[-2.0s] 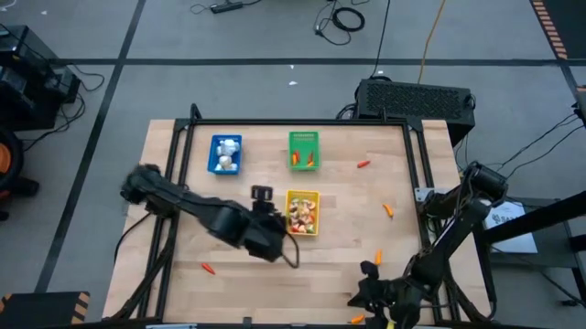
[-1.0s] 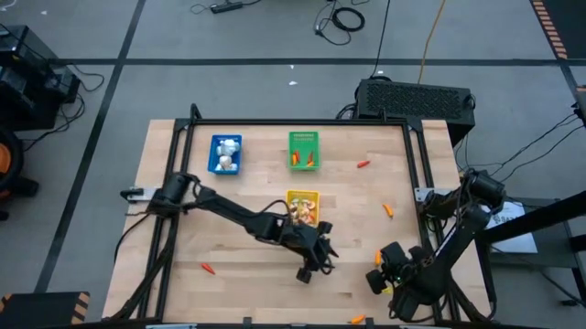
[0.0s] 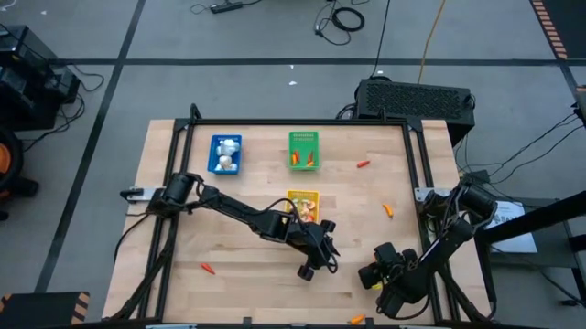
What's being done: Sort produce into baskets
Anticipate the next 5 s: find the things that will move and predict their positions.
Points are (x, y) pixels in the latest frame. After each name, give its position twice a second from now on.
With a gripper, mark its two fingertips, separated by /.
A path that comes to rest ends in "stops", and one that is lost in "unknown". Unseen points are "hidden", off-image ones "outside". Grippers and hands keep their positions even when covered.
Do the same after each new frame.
orange chili pepper: hidden hidden (359, 268) (343, 277) (340, 277) (338, 273) (339, 271) (329, 226) (304, 138) (301, 147) (304, 145)
robot's left gripper: (340, 256)/(335, 265) (336, 258)/(332, 267) (345, 265)/(338, 272) (342, 270)/(334, 276) (340, 270)/(332, 276) (339, 268)/(334, 273) (337, 268)/(336, 268) (326, 224)/(325, 225) (296, 144)/(297, 145) (299, 147)/(300, 150) (299, 143)/(302, 149)
robot's right gripper: (374, 262)/(385, 258) (380, 260)/(381, 259) (359, 270)/(360, 269) (339, 281)/(340, 279) (340, 279)/(341, 278) (338, 276)/(339, 275) (339, 275)/(341, 271) (348, 271)/(355, 260) (353, 276)/(359, 265) (355, 276)/(360, 265) (351, 266)/(358, 256)

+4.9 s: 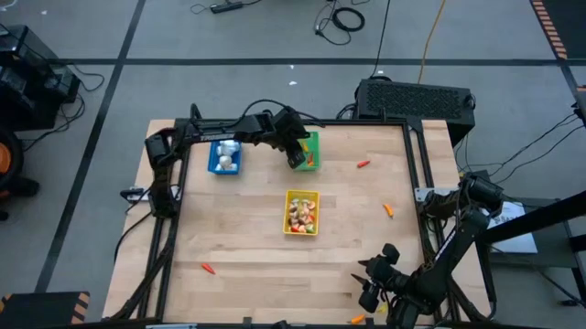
red chili pepper: (363, 164) (363, 164) hidden (363, 164) (363, 164) (364, 166) hidden hidden hidden (353, 162) (353, 159)
robot's left gripper: (299, 145)/(302, 151) (284, 150)/(286, 157) (280, 186)/(280, 194) (280, 197)/(280, 206) (278, 199)/(278, 207) (280, 200)/(279, 209) (281, 200)/(280, 209) (281, 199)/(281, 208) (282, 197)/(281, 206) (282, 196)/(282, 205) (283, 190)/(284, 199)
robot's right gripper: (352, 273)/(358, 261) (370, 198)/(379, 193) (361, 162)/(372, 156) (357, 157)/(370, 154) (360, 165)/(371, 162) (359, 167)/(370, 165) (351, 161)/(362, 162) (348, 163)/(359, 163) (352, 157)/(361, 151) (353, 164)/(356, 154) (357, 163)/(359, 156)

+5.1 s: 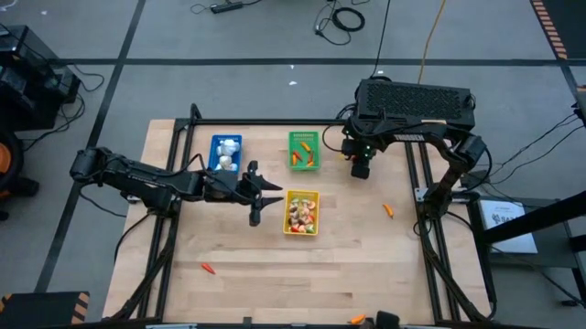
red chili pepper: (353, 158) hidden (321, 214) (311, 221) (301, 228) (304, 220) (308, 212) (307, 188) (302, 159) (300, 156) (300, 154)
robot's left gripper: (283, 190)/(284, 199) (284, 192)/(285, 201) (303, 219)/(300, 228) (314, 228)/(310, 236) (316, 225)/(311, 237) (314, 226)/(312, 231) (313, 224)/(312, 225) (309, 188)/(309, 189) (300, 156)/(300, 157) (296, 148)/(299, 155) (291, 148)/(294, 156)
robot's right gripper: (358, 162)/(358, 158) (347, 177)/(347, 176) (320, 220)/(320, 220) (318, 232)/(318, 232) (313, 231)/(313, 231) (313, 231)/(313, 231) (313, 225)/(313, 221) (330, 211)/(331, 202) (338, 197)/(341, 187) (347, 221)/(349, 210) (373, 216)/(380, 209)

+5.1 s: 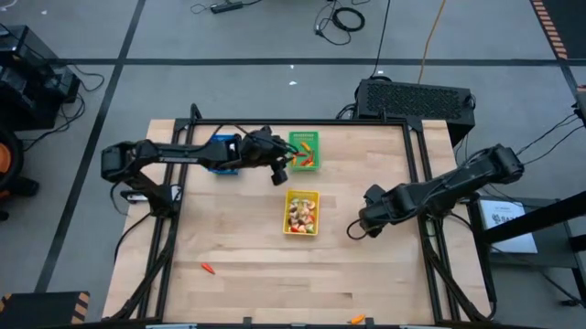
orange chili pepper: hidden (388, 210) (388, 210) hidden hidden (322, 205) (320, 206) (320, 206) (317, 201) (312, 189) (304, 164)
robot's left gripper: (291, 150)/(294, 158) (294, 163)/(297, 172) (294, 164)/(296, 172) (294, 164)/(296, 173) (299, 192)/(298, 201) (311, 197)/(311, 206) (317, 199)/(317, 208) (319, 200)/(319, 208) (319, 204)/(319, 205) (311, 183)/(311, 183) (297, 150)/(298, 151)
robot's right gripper: (377, 215)/(384, 208) (386, 207)/(394, 201) (387, 214)/(394, 208) (381, 209)/(381, 209) (327, 204)/(327, 203) (318, 203)/(318, 202) (317, 204)/(318, 203) (316, 204)/(317, 203) (316, 205)/(317, 202) (328, 212)/(331, 202) (330, 216)/(331, 205)

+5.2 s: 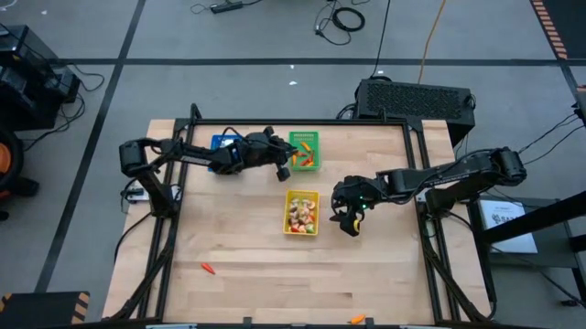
robot's left gripper: (297, 149)/(298, 151) (294, 153)/(296, 158) (247, 222)/(245, 228) (216, 267)/(213, 273) (210, 267)/(207, 272) (210, 266)/(207, 272) (210, 266)/(208, 269) (236, 241)/(236, 242) (283, 176)/(282, 177) (305, 137)/(306, 138) (303, 139)/(306, 142)
robot's right gripper: (330, 219)/(332, 209) (331, 230)/(332, 219) (330, 266)/(328, 253) (318, 293)/(313, 279) (313, 295)/(308, 281) (312, 292)/(307, 278) (312, 292)/(307, 278) (312, 292)/(307, 278) (314, 281)/(311, 267) (319, 270)/(318, 256) (321, 270)/(320, 257)

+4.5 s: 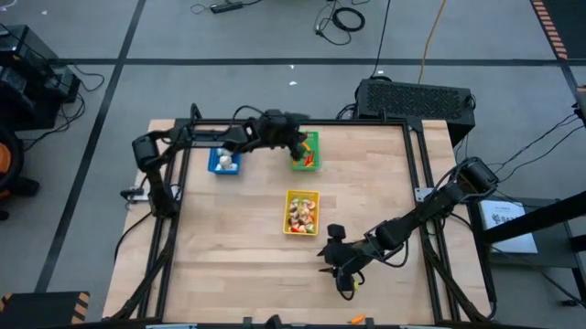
robot's left gripper: (305, 137)/(306, 138) (303, 139)/(306, 142) (307, 143)/(309, 148) (294, 200)/(293, 208) (292, 228)/(291, 237) stops
robot's right gripper: (319, 270)/(318, 256) (321, 270)/(320, 257) (336, 305)/(332, 290) outside/(351, 314) outside/(364, 318) outside/(362, 319) (349, 324)/(358, 317) (350, 319)/(362, 314) (349, 318)/(361, 314) (351, 314)/(354, 312) (334, 280)/(335, 279)

